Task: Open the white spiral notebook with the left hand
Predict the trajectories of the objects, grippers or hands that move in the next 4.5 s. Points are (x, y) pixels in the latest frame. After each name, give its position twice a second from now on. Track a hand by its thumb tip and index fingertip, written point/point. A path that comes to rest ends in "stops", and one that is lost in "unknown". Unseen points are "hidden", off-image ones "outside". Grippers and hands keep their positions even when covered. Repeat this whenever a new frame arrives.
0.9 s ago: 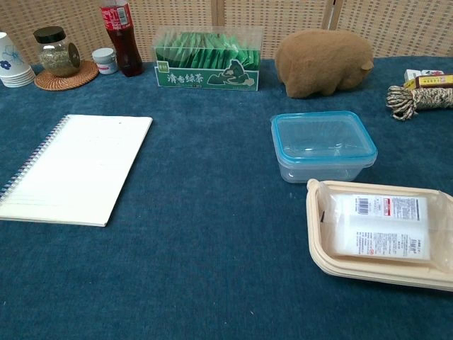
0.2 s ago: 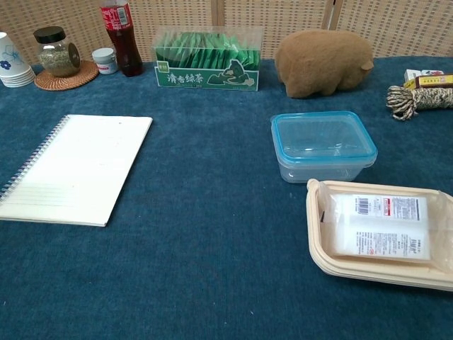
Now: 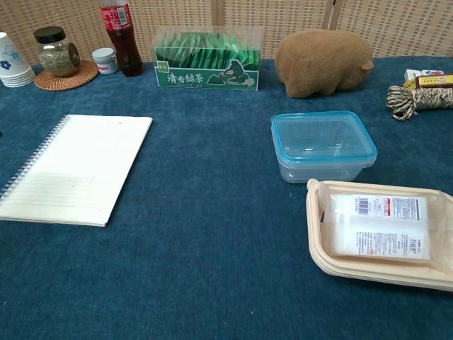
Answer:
white spiral notebook: (76, 170) (76, 170) (76, 170) (77, 167) (74, 160) (70, 151) (54, 144) (54, 154) stops
left robot hand: outside (63, 221)/(102, 159) (93, 227)/(129, 169) (106, 219)/(137, 166) (105, 201)/(128, 141) (89, 170)/(101, 104) outside outside outside outside

